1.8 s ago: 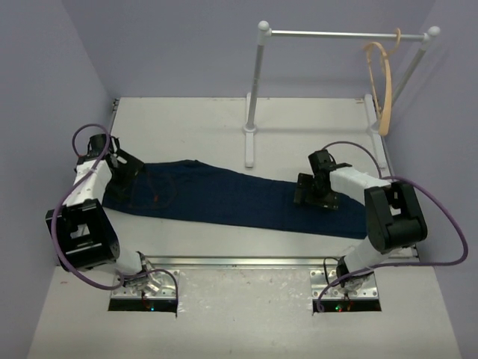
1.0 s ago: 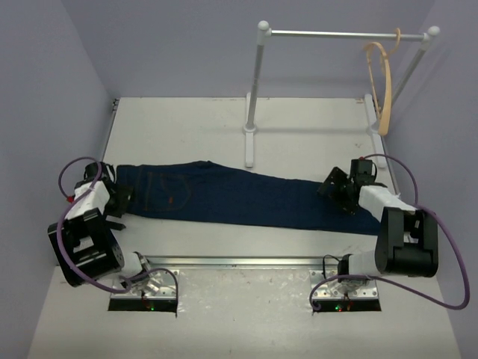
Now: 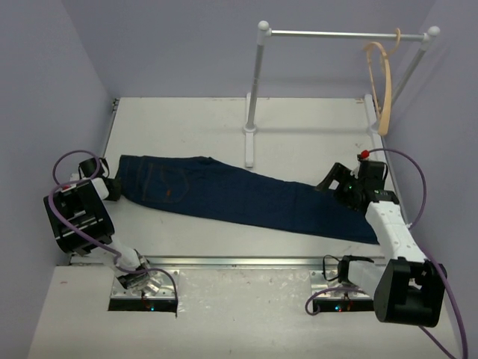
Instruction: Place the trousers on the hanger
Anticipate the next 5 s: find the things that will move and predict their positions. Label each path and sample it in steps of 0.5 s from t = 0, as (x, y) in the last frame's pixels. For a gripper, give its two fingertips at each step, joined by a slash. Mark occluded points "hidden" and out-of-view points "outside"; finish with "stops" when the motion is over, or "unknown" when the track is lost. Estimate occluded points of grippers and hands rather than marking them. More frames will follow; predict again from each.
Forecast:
dark blue jeans: (240, 197) (246, 198) (214, 191) (212, 186) (219, 188) (234, 194) (252, 198) (256, 197) (262, 201) (262, 210) (261, 212)
robot's left gripper: (120, 192)/(120, 192) (117, 159)/(117, 159) (112, 119)/(112, 119) (130, 116)/(130, 116) (143, 116)/(143, 116) (207, 132)/(207, 132) (244, 145)/(244, 145) (248, 139)/(248, 139) (266, 152)/(266, 152) (287, 169)/(314, 168) (198, 169)/(220, 157)
robot's right gripper: (316, 188)/(336, 200) (298, 203)/(319, 211) (240, 193)/(263, 193) (182, 200)/(206, 199) (220, 201)/(244, 202) (290, 221)/(316, 222) (329, 192)/(355, 204) (335, 194)/(363, 204) (335, 194)/(364, 205) (342, 192)/(371, 204) (316, 210)/(342, 215)

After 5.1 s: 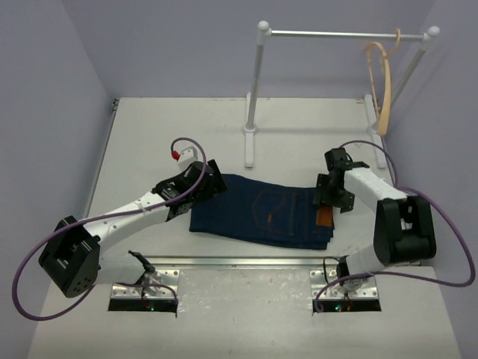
dark blue jeans: (261, 212) (261, 212) (261, 212) (262, 211) (267, 206) (273, 193) (274, 188) (272, 190) (263, 192) (248, 195) (240, 197)
robot's left gripper: (200, 190)/(224, 182) (201, 192)/(225, 188) (200, 195)/(225, 192) (200, 197)/(224, 195) (198, 197)/(223, 195) (197, 199)/(222, 197) (197, 200)/(221, 197) (196, 211)/(220, 207) (174, 208)/(196, 194) (151, 193)/(173, 176) (172, 194)/(194, 185)
robot's right gripper: (318, 207)/(338, 212) (321, 195)/(324, 196) (312, 197)/(332, 200) (321, 199)/(321, 199) (325, 182)/(325, 182) (321, 153)/(321, 153) (320, 153)/(320, 153) (300, 143)/(326, 144) (264, 199)/(288, 198) (228, 204)/(252, 211) (317, 106)/(347, 113)

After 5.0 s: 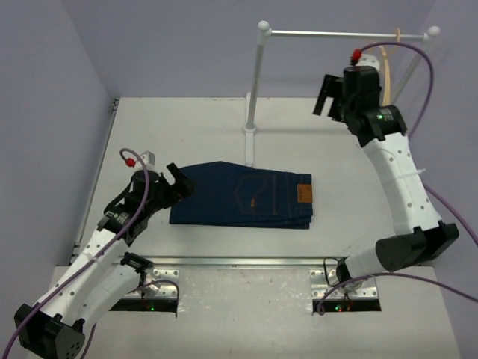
beige hanger: (382, 81) (382, 81) (382, 81) (380, 80) (370, 77) (360, 76) (355, 85) (337, 77) (316, 73) (311, 80) (307, 80)
white clothes rack: (331, 85) (331, 85) (331, 85) (331, 85) (331, 85) (332, 86) (336, 92) (340, 90) stops
robot's left gripper: (172, 194)/(194, 185) (188, 203)/(208, 200) (191, 204)/(210, 203) (192, 204)/(211, 203) (184, 204)/(204, 199) (182, 204)/(202, 195) (177, 201)/(197, 188) (177, 194)/(198, 183) stops
robot's right gripper: (318, 106)/(348, 113) (377, 97)/(409, 103) (370, 112)/(390, 115) (373, 120)/(379, 121) (375, 104)/(381, 105) (368, 103)/(374, 104) (377, 110)/(384, 111) (365, 105)/(371, 106) (339, 110)/(344, 111) (326, 105)/(345, 104) (309, 106)/(318, 105)

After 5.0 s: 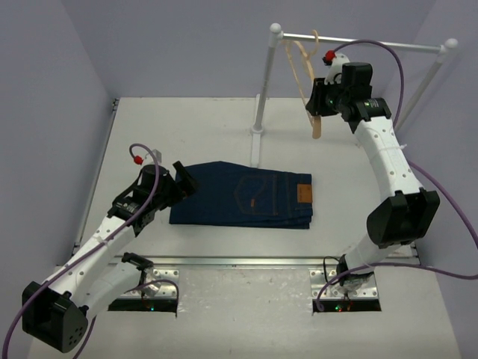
dark blue jeans: (240, 197) (240, 197) (240, 197) (240, 197) (241, 196) (244, 196) (250, 198) (264, 197) (274, 200) stops
beige hanger: (307, 80) (315, 74) (333, 90) (328, 133) (272, 174) (239, 200) (242, 200) (247, 199) (267, 192) (267, 190) (282, 199)
robot's left gripper: (175, 194)/(197, 184) (176, 195)/(198, 186) (172, 198)/(195, 188) (164, 197)/(185, 184) (164, 217)/(183, 202) (183, 206)/(186, 205) (189, 207)/(189, 207) (226, 198)/(226, 198) (250, 208)/(250, 208) (258, 207)/(258, 207) (255, 207)/(255, 207)
robot's right gripper: (309, 106)/(316, 105) (312, 98)/(316, 98) (333, 97)/(336, 97) (321, 144)/(324, 144) (273, 196)/(275, 195) (240, 221)/(243, 220) (236, 223)/(239, 223) (237, 230)/(240, 229) (254, 223)/(256, 222) (256, 224)/(258, 224) (270, 227)/(272, 226)

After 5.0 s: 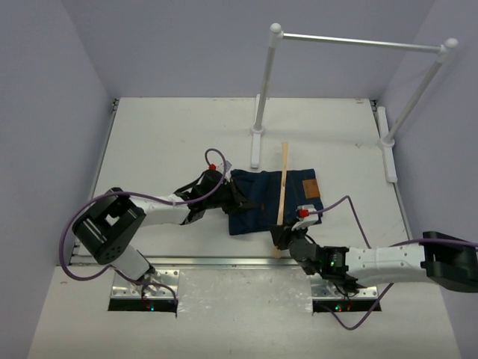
beige hanger: (282, 199) (271, 200) (264, 199) (260, 198) (270, 193) (272, 195) (266, 196) (260, 198) (257, 199) (254, 200) (245, 199)
robot's left gripper: (255, 207)/(255, 207) (262, 206)/(262, 206) (261, 206)/(261, 206) (262, 192)/(262, 192) (258, 191)/(268, 190) (231, 188)/(242, 186) (226, 191)/(238, 188) (235, 188)/(248, 187) (247, 178)/(253, 177) (246, 179)/(246, 179) (237, 177)/(237, 177)
robot's right gripper: (270, 227)/(272, 226) (261, 230)/(264, 229) (252, 229)/(254, 228) (248, 233)/(250, 232) (249, 233)/(251, 232) (250, 230)/(251, 229) (248, 229)/(249, 229) (240, 230)/(240, 230) (238, 232)/(238, 231) (239, 234)/(240, 234) (240, 230)/(254, 225)

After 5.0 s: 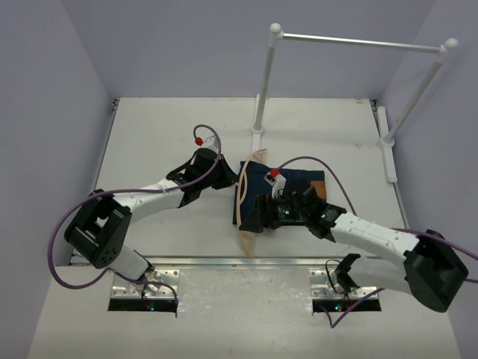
dark blue jeans: (279, 195) (279, 196) (279, 196) (279, 195) (277, 191) (274, 185) (273, 191) (271, 197) (270, 198) (272, 198) (280, 201)
beige hanger: (244, 199) (239, 200) (238, 201) (235, 201) (229, 197) (229, 194) (228, 197) (226, 199) (226, 200) (227, 200) (231, 202)
robot's left gripper: (237, 177)/(237, 177) (230, 177)/(230, 177) (228, 180)/(228, 180) (227, 180)/(227, 180) (213, 178)/(213, 178) (213, 178)/(213, 178) (215, 181)/(215, 181) (214, 183)/(214, 183) stops
robot's right gripper: (241, 228)/(255, 223) (271, 200)/(287, 203) (261, 198)/(277, 201) (271, 204)/(274, 205) (266, 170)/(266, 170) (298, 175)/(298, 175) (308, 192)/(310, 193) (292, 179)/(305, 178) (295, 198)/(300, 198) (303, 186)/(303, 186) (313, 206)/(313, 206)

